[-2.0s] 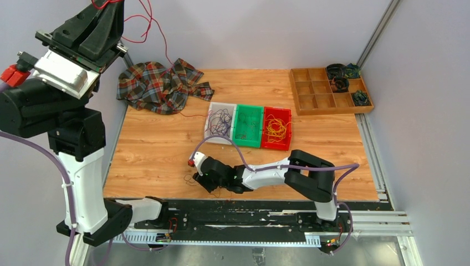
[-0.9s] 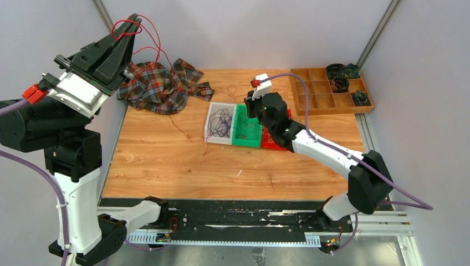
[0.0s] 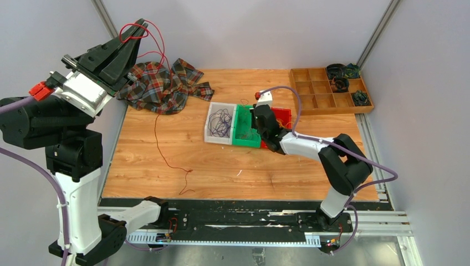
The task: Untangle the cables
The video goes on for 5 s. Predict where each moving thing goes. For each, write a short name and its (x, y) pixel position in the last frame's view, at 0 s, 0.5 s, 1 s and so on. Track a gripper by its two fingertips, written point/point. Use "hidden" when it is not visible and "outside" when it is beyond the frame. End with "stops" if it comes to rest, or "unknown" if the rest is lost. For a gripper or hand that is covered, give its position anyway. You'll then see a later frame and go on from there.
long red cable: (153, 66) (154, 60) (165, 58) (194, 53) (229, 47) (239, 62) (249, 77) (252, 89) (254, 101) (255, 112) (253, 119)
thin reddish-brown cable: (246, 118) (247, 128) stops
robot's left gripper: (147, 20)/(147, 20) (147, 20)/(147, 20) (157, 15)/(157, 15) (198, 9)/(198, 9) (234, 1)/(234, 1) (257, 14)/(257, 14) (265, 45)/(265, 45) (262, 60)/(262, 60) (260, 79)/(260, 79) (266, 102)/(266, 102) (263, 107)/(263, 107)
robot's right gripper: (255, 114)/(255, 114) (251, 123)/(252, 123) (243, 114)/(256, 113) (259, 99)/(274, 99) (278, 115)/(291, 118) (281, 122)/(293, 125) (280, 131)/(292, 133) stops

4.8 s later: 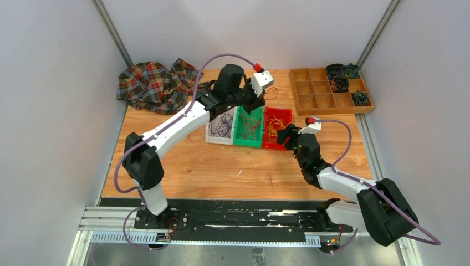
long red cable: (254, 118) (252, 122) (250, 126) stops
robot's left gripper: (265, 104)/(265, 104) (253, 113)/(253, 113) (247, 120)/(247, 120) (244, 117)/(247, 127) (248, 97)/(252, 110) (244, 103)/(250, 109) (247, 117)/(248, 118) (240, 101)/(250, 117) (199, 84)/(215, 102) (159, 112)/(179, 119) (167, 133)/(185, 137)
robot's right gripper: (279, 130)/(291, 133) (279, 130)/(291, 133) (279, 129)/(291, 132) (280, 129)/(292, 132) (280, 129)/(292, 133) (280, 129)/(292, 132) (280, 129)/(292, 132) (279, 129)/(293, 133) (289, 123)/(305, 128) (327, 130)/(346, 140) (333, 140)/(351, 149)

